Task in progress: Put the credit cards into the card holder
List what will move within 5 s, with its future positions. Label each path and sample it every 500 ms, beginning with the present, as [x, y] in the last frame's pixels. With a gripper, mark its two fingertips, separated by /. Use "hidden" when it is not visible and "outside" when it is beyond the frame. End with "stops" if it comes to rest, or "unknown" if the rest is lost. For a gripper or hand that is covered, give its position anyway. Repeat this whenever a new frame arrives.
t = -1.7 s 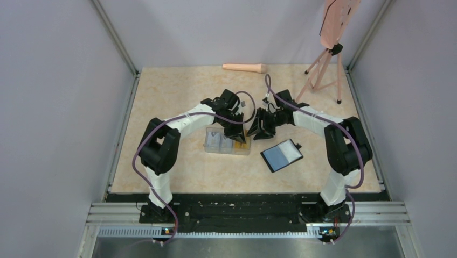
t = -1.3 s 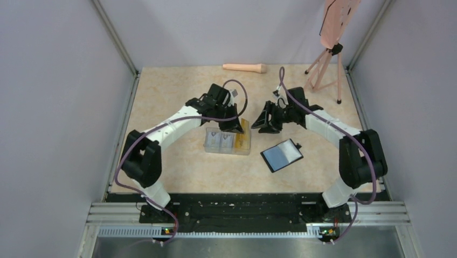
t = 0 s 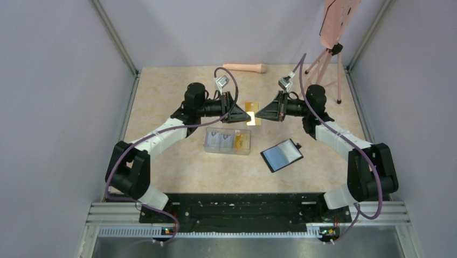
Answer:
gold credit card: [253, 113] [270, 121] [282, 140] [289, 141] [289, 134] [289, 136] [287, 150] [294, 133] [297, 138] [289, 147] [291, 137]
black card holder with blue sleeves: [281, 155] [281, 155] [281, 155] [281, 155] [281, 155] [281, 155] [281, 158] [281, 158] [280, 160] [271, 167] [271, 167]
robot's left gripper: [250, 119]/[251, 117] [250, 135]/[252, 134] [249, 164]/[249, 164] [246, 164]/[246, 164] [248, 154]/[248, 154] [252, 154]/[253, 155] [251, 159]/[255, 160] [255, 161]/[262, 160] [254, 163]/[260, 163] [252, 162]/[258, 162] [246, 167]/[250, 167]
robot's right gripper: [256, 114]/[256, 114] [271, 121]/[271, 121] [284, 140]/[284, 140] [294, 140]/[294, 140] [290, 134]/[290, 134] [292, 136]/[292, 136] [290, 151]/[290, 151] [297, 132]/[297, 132] [301, 136]/[301, 136] [292, 148]/[292, 148] [293, 137]/[293, 137]

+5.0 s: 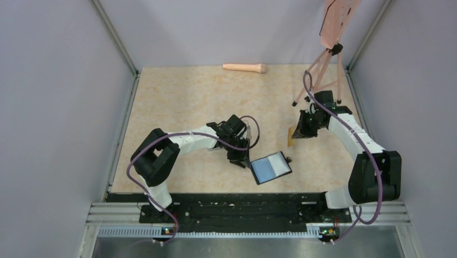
gold credit card: [291, 137] [279, 152] [279, 156] [280, 161] [282, 165] [280, 165] [278, 167] [276, 169] [273, 168] stops
robot's left gripper: [246, 167]/[250, 167] [248, 170]/[251, 170] [256, 160]/[259, 160] [246, 168]/[249, 168] [249, 168]/[252, 168] stops
robot's right gripper: [293, 137]/[293, 137] [281, 152]/[281, 152] [281, 156]/[281, 156] [282, 165]/[282, 165] [283, 166]/[283, 166] [280, 166]/[280, 166] [280, 166]/[280, 166] [277, 169]/[277, 169] [275, 167]/[275, 167] stops

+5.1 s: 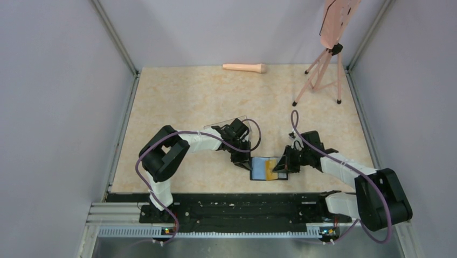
gold credit card: [271, 170] [271, 167] [269, 168] [268, 168] [267, 168] [261, 168] [254, 167] stops
black card holder with blue sleeves: [269, 168] [269, 168] [269, 168] [269, 168] [268, 168] [266, 168] [261, 167] [257, 165] stops
robot's left gripper: [250, 169]/[252, 169] [250, 169]/[252, 169] [250, 169]/[252, 169] [250, 169]/[251, 169] [250, 169]/[251, 169] [250, 169]/[251, 169] [239, 170]/[241, 170] [236, 163]/[244, 163] [242, 162]/[247, 161] [241, 163]/[246, 162] [244, 162]/[248, 161]
robot's right gripper: [273, 170]/[273, 170] [273, 167]/[273, 167] [271, 169]/[271, 169] [270, 168]/[270, 169] [269, 164]/[277, 167] [264, 168]/[268, 170] [253, 167]/[254, 167] [249, 163]/[258, 164] [255, 165]/[256, 165] stops

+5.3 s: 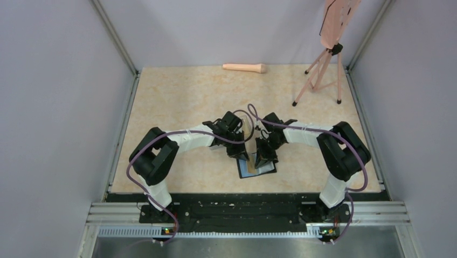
robot's left gripper: [248, 159]/[248, 159] [251, 155]/[255, 154] [263, 156]/[268, 155] [257, 141]/[262, 140] [229, 128]/[234, 125] [231, 132]/[235, 129] [235, 131]/[238, 130] [236, 131]/[236, 131] [234, 129]/[236, 129] [233, 131]/[236, 130] [232, 134]/[235, 133]
robot's right gripper: [256, 167]/[256, 167] [262, 146]/[263, 146] [266, 139]/[267, 139] [262, 131]/[266, 133] [252, 121]/[259, 124] [246, 128]/[249, 129] stops

